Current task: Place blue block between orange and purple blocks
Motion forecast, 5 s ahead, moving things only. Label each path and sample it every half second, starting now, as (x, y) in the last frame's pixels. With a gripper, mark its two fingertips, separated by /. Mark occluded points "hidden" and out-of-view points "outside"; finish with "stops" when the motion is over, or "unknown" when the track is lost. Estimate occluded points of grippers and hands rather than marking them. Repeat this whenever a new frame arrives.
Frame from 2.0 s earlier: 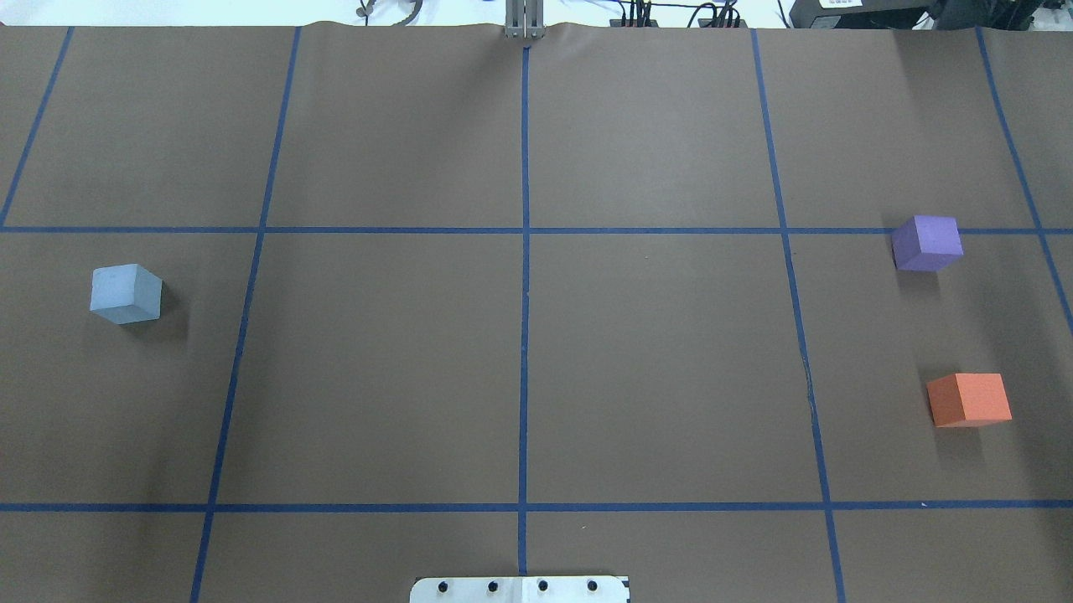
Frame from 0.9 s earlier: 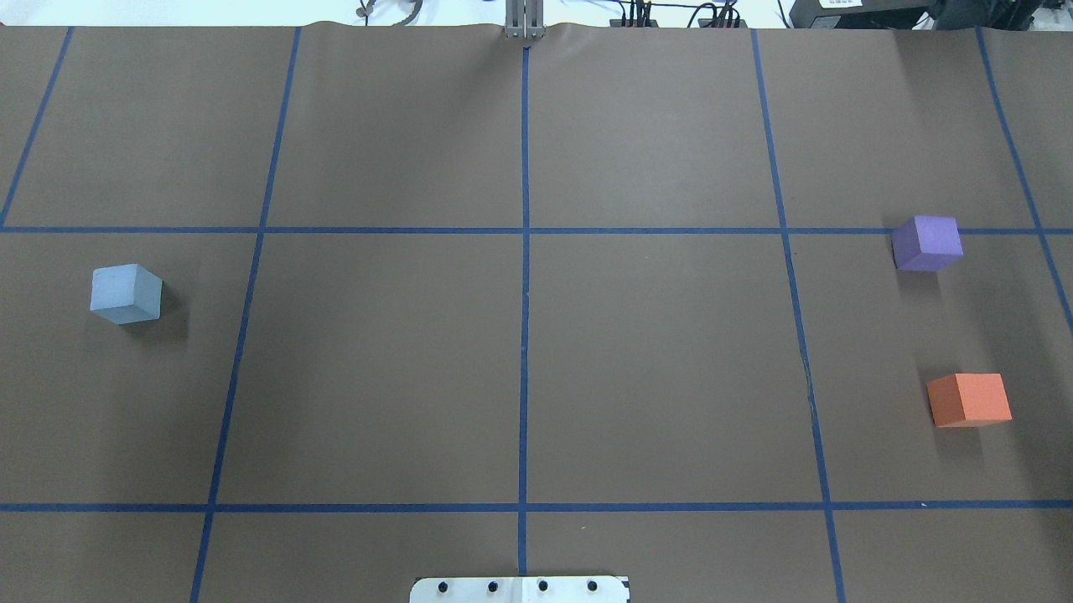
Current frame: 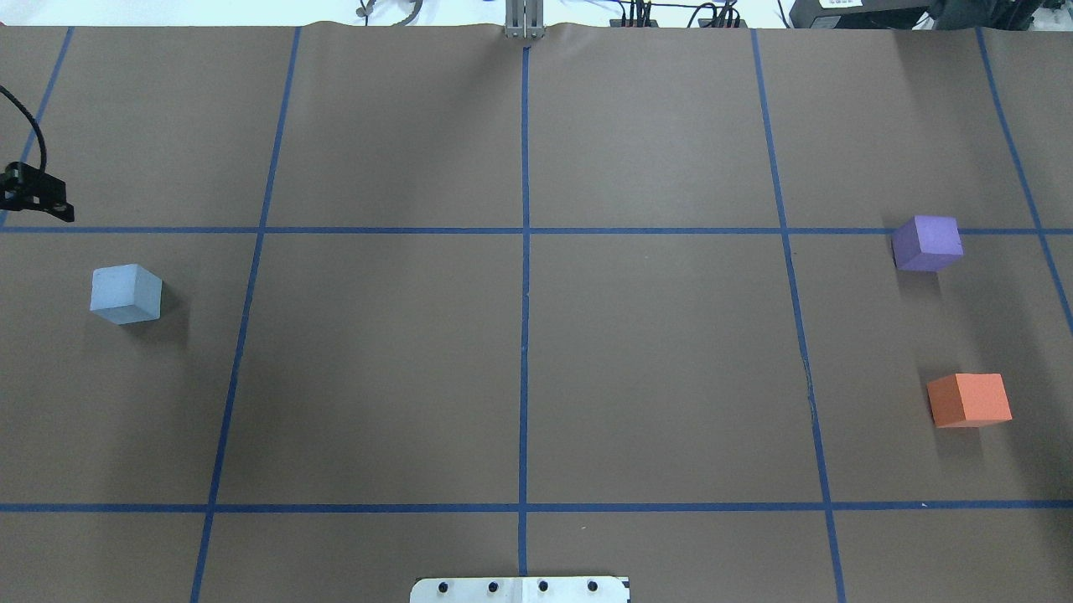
light blue block: (126, 293) (126, 293) (126, 293) (125, 294) (161, 285) (234, 267) (307, 248) (423, 260) (511, 287) (521, 298) (525, 303)
robot's left gripper: (27, 241)/(98, 228) (84, 277)/(150, 267) (75, 288)/(141, 281) (83, 296)/(145, 289) (110, 307)/(146, 302) (160, 266)/(200, 261) (318, 235)/(358, 233) (443, 266)/(481, 265) (501, 288)/(537, 286) (495, 299)/(546, 297) (493, 275)/(557, 271)
robot's right gripper: outside outside outside outside outside outside outside (1042, 105)/outside (974, 51)/(1051, 72) (904, 50)/(985, 78) (838, 52)/(922, 83)

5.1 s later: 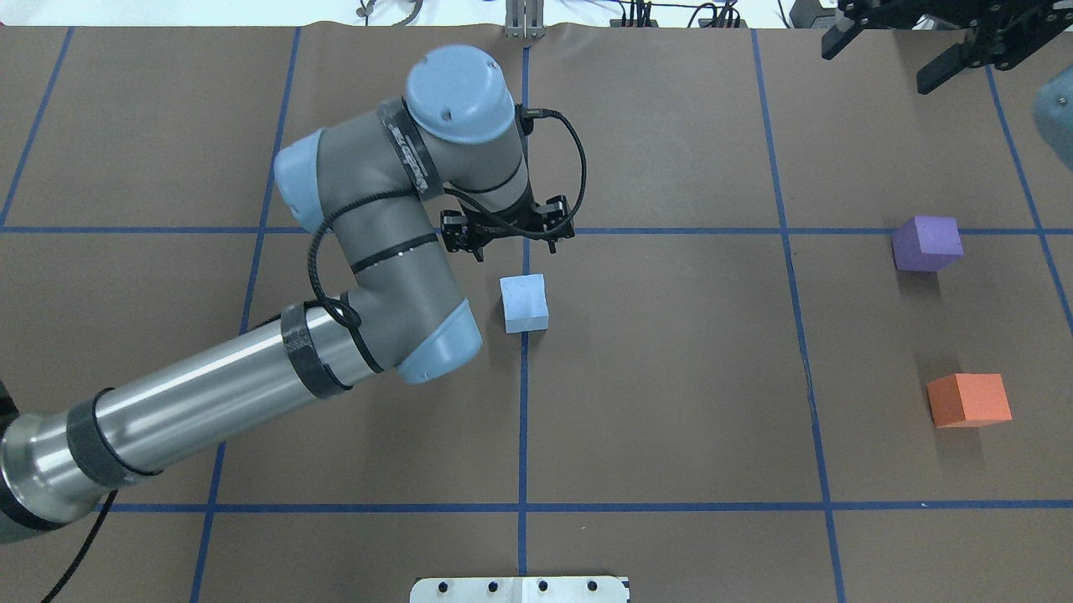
light blue block: (525, 303) (525, 303) (525, 303) (525, 303) (525, 303) (526, 303) (528, 303) (531, 298) (527, 287) (604, 256) (768, 206)
robot's left gripper: (482, 254)/(547, 248) (358, 168)/(425, 161) (179, 135)/(247, 141) (55, 110)/(125, 125) (37, 107)/(108, 122) (36, 105)/(107, 120) (36, 104)/(107, 119) (36, 103)/(107, 119) (19, 101)/(91, 117) outside outside
robot's right gripper: (810, 59)/(895, 88) (619, 130)/(709, 148) (500, 220)/(579, 224) (488, 279)/(555, 275) (493, 294)/(555, 289) (500, 306)/(560, 300) (500, 307)/(557, 302) (505, 304)/(541, 301) (504, 281)/(543, 279) (586, 254)/(631, 252) (736, 199)/(780, 193)

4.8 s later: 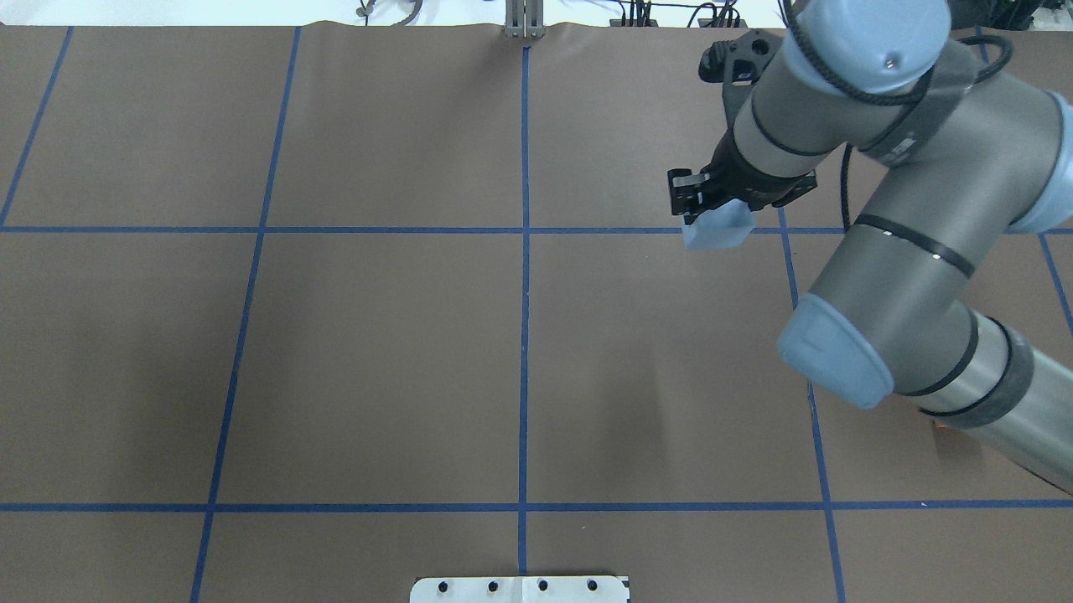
light blue block: (718, 218) (883, 179) (970, 202) (1004, 254) (998, 275) (978, 293) (958, 310) (948, 317) (944, 317) stops
robot's right gripper: (686, 217)/(729, 213) (845, 179)/(888, 170) (931, 204)/(969, 196) (964, 255)/(1003, 253) (948, 287)/(985, 288) (920, 304)/(955, 302) (913, 316)/(948, 313) (909, 316)/(944, 313) (908, 315)/(943, 313) (900, 313)/(958, 309) (919, 272)/(979, 269)

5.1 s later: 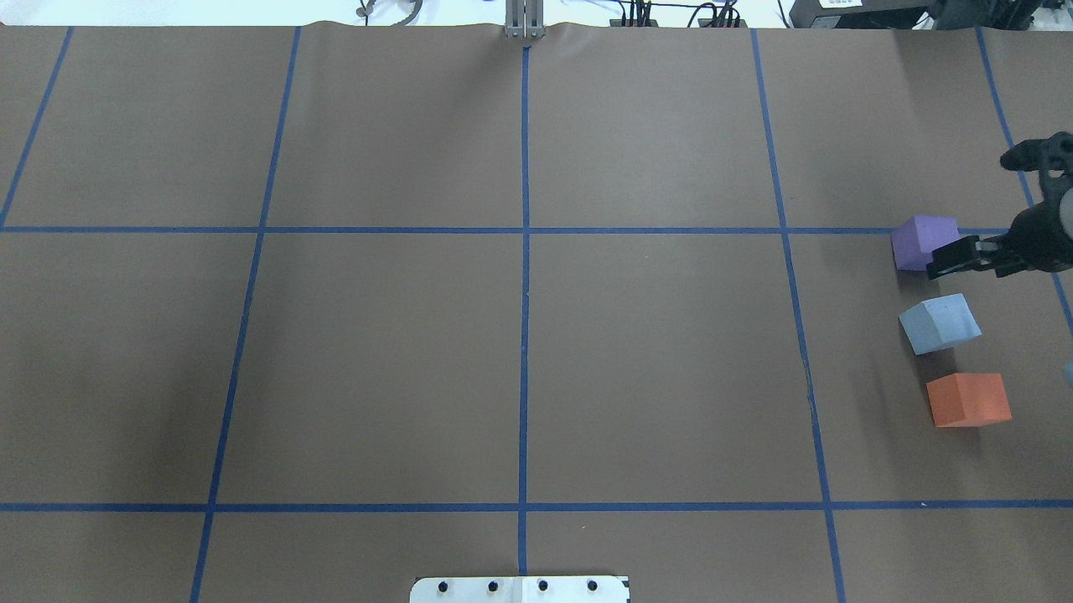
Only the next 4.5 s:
robot's right gripper: (941, 255)/(1002, 253) outside outside outside outside stops

